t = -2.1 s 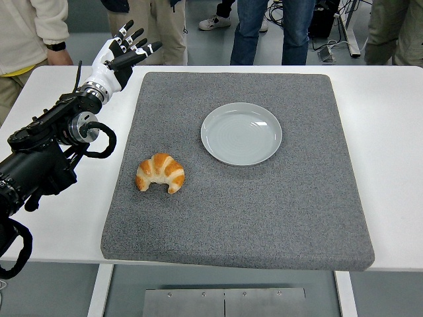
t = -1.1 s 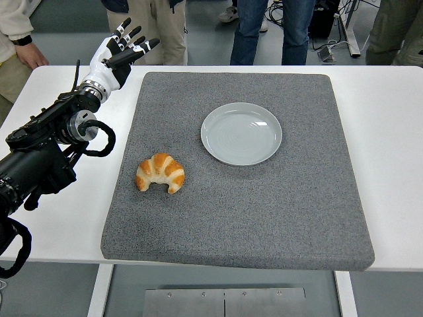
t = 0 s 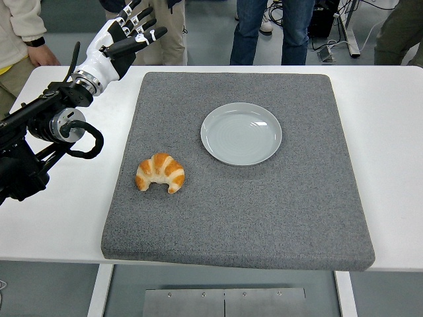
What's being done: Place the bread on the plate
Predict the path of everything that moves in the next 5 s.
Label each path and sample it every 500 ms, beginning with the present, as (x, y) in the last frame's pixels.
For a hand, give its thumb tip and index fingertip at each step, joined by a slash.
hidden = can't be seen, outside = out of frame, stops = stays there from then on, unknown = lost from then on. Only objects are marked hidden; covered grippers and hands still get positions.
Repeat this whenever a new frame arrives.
white and black robot hand: (167, 29)/(139, 0) (157, 43)/(138, 0) (151, 53)/(131, 0) (147, 90)/(144, 11) (142, 135)/(157, 64) (149, 180)/(177, 119) (150, 190)/(181, 135) (159, 189)/(185, 135) (168, 187)/(188, 134) (167, 186)/(189, 135) (168, 186)/(188, 141)

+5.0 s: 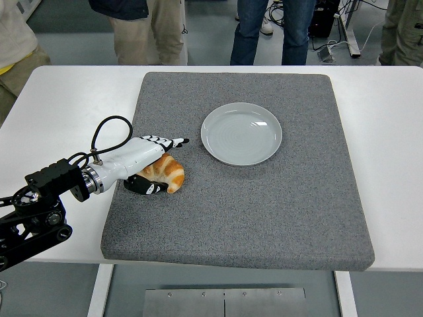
croissant: (160, 172) (160, 174) (152, 131) (145, 93) (148, 62) (163, 40) (204, 42) (240, 54) (255, 73) (256, 94) (244, 110)
white and black robot hand: (168, 186)/(188, 141) (168, 187)/(182, 166) (159, 145)/(176, 124) (153, 108)/(172, 87) (156, 79)/(177, 57) (171, 59)/(194, 34) (211, 60)/(234, 31) (243, 70)/(265, 44) (257, 86)/(278, 64) (257, 104)/(278, 85) (245, 121)/(264, 103)

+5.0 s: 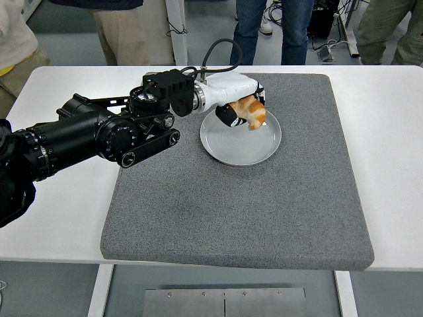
croissant: (245, 110) (231, 115) (232, 123) (230, 129) (233, 137) stops
white and black robot hand: (246, 121)/(264, 102) (233, 125)/(249, 108) (234, 133)/(251, 116) (232, 138)/(249, 122) (235, 146)/(252, 130) (234, 147)/(256, 124) (242, 149)/(275, 112) (259, 139)/(297, 86) (260, 91)/(287, 33) (228, 24)/(232, 0) (210, 0)/(195, 0)

